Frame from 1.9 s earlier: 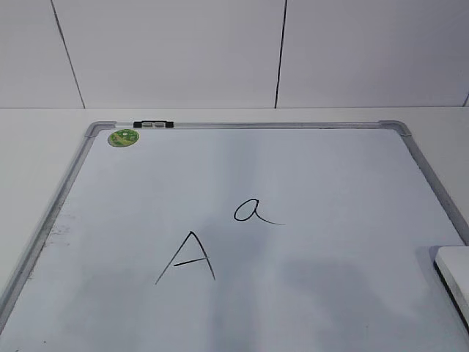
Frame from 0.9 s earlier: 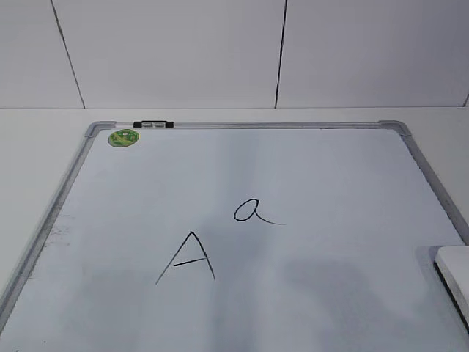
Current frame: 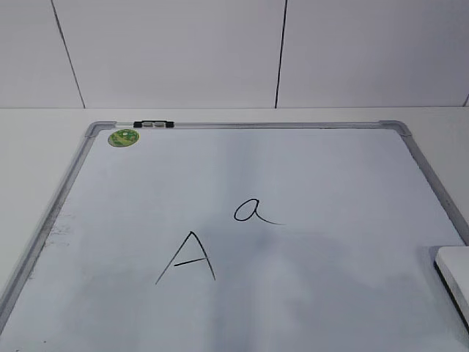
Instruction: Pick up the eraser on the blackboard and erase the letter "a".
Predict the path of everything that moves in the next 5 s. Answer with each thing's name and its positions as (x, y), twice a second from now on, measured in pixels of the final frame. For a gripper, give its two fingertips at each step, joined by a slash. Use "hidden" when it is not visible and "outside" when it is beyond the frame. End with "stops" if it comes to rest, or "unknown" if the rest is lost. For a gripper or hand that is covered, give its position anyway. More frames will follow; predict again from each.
right gripper: outside outside outside outside outside outside (465, 306)/(468, 300) (459, 309)/(468, 302) stops

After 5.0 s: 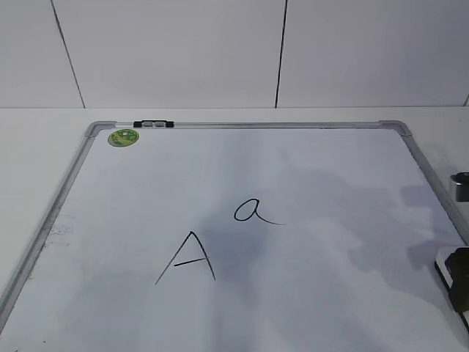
white whiteboard eraser: (468, 287) (468, 287) (468, 274) (468, 262) (468, 255) hidden hidden hidden hidden (468, 267) (468, 267)

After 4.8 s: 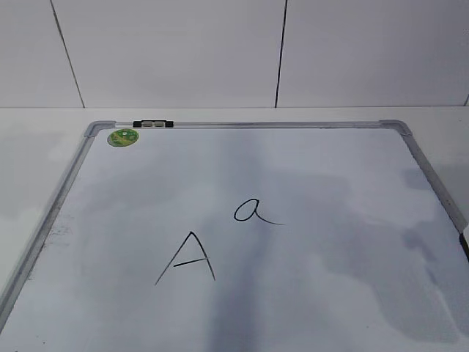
white whiteboard eraser: (468, 267) (468, 266) (468, 266) (468, 264) (468, 263) (468, 263) (468, 263) (465, 260) (449, 249) (434, 238) (373, 220)
left gripper: outside outside (34, 235)/(9, 240) (37, 239)/(13, 243) (39, 239)/(15, 243) (40, 244)/(20, 248) (40, 244)/(25, 247) (40, 243)/(29, 246) stops
right gripper: outside outside outside outside outside outside outside outside outside (401, 241)/(468, 231) (347, 225)/(403, 210)

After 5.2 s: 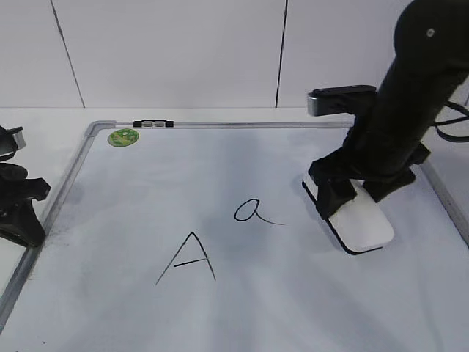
white whiteboard eraser: (348, 213) (297, 204) (282, 213) (263, 226) (271, 220) (280, 214) (272, 217) (277, 212) (316, 176) (355, 153) (413, 188)
right gripper: (323, 218)/(374, 201) (275, 212)/(318, 188) (259, 222)/(300, 195) (240, 236)/(279, 205) (248, 230)/(289, 202) (257, 223)/(298, 197) (249, 228)/(288, 199) (255, 224)/(293, 194) (292, 185)/(335, 161) (330, 160)/(377, 139) (385, 194)/(439, 177)

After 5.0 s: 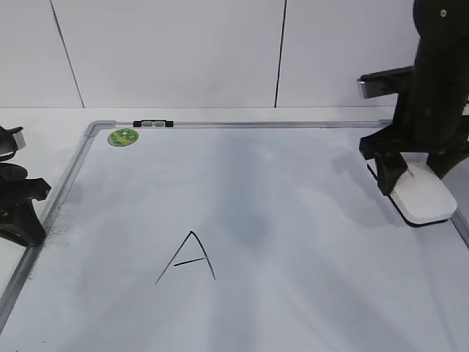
white whiteboard eraser: (413, 188) (436, 196) (446, 198) (440, 202) (436, 208) (435, 207) (431, 204) stops
left gripper: (40, 243)/(29, 246) (40, 243)/(29, 246) (40, 243)/(29, 246) (40, 243)/(29, 246) (40, 243)/(29, 246) (40, 243)/(29, 246) (40, 243)/(29, 246) (40, 243)/(29, 246) (41, 231)/(25, 234) (26, 191)/(4, 195) outside
right gripper: (385, 194)/(439, 177) (409, 200)/(459, 186) (418, 202)/(468, 190) (413, 206)/(466, 196) (410, 212)/(464, 204) (410, 211)/(464, 203) (411, 193)/(463, 189) (415, 174)/(464, 171) (428, 149)/(468, 147) (446, 116)/(468, 113) outside

